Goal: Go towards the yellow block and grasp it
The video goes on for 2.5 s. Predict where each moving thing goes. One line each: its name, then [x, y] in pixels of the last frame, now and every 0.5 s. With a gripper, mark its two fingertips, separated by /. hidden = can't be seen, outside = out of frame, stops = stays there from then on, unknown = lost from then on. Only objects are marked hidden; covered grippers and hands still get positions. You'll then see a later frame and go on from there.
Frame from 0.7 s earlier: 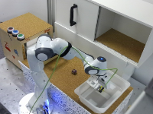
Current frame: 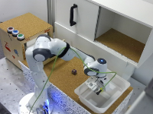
gripper: [100, 87]/[100, 87] [99, 83]/[99, 83] [100, 83]/[98, 82] [103, 87]/[97, 81] [104, 88]/[98, 82] [105, 89]/[99, 83]

